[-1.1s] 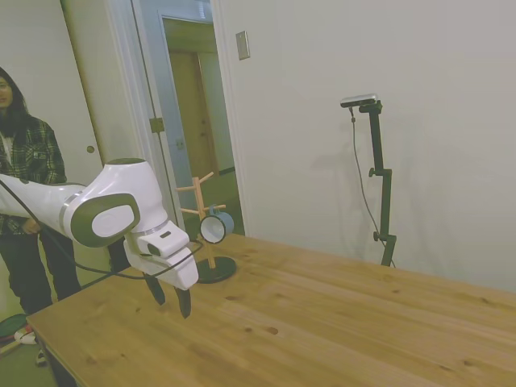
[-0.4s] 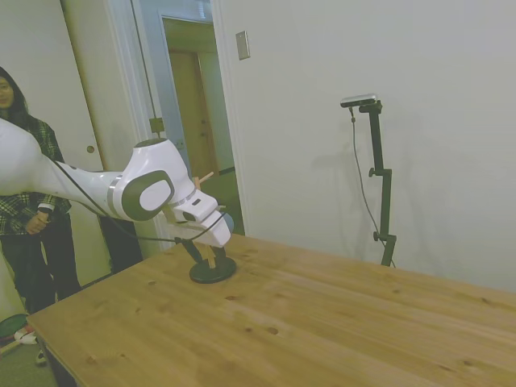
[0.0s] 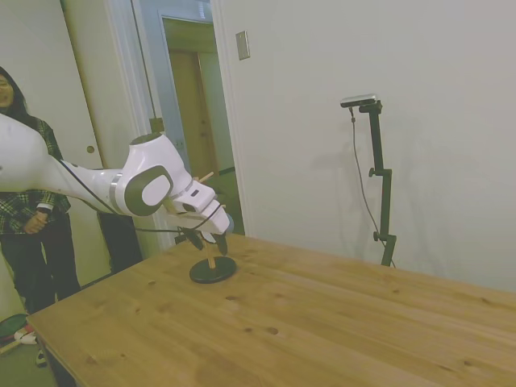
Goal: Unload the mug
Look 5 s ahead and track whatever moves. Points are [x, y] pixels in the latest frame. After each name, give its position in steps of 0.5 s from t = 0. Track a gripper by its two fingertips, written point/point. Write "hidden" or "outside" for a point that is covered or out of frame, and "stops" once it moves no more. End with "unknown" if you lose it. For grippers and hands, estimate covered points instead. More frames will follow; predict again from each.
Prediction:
blue enamel mug: [217, 227] [217, 227] [217, 227] [217, 226] [217, 226] [218, 226] [219, 223] [219, 222] [218, 221] [219, 220] [226, 218]
gripper: [225, 252]/[203, 247] [226, 244]/[203, 238] [235, 234]/[213, 229] [243, 234]/[221, 230] [245, 231]/[223, 227] [237, 229]/[223, 227] [230, 228]/[226, 228] [224, 225]/[224, 225] [223, 220]/[222, 220] [225, 217]/[224, 217] [231, 213]/[230, 213]

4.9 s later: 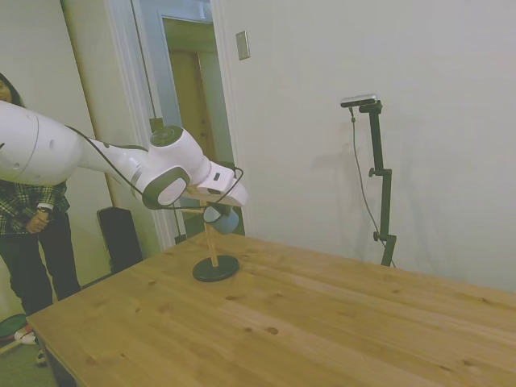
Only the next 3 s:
blue enamel mug: [222, 218] [243, 218] [276, 246] [300, 288] [312, 314] [311, 319] [312, 321]
gripper: [228, 213]/[228, 213] [248, 211]/[248, 211] [286, 241]/[285, 241] [312, 286]/[311, 286] [325, 315]/[324, 314] [324, 320]/[324, 320] [326, 320]/[322, 315]

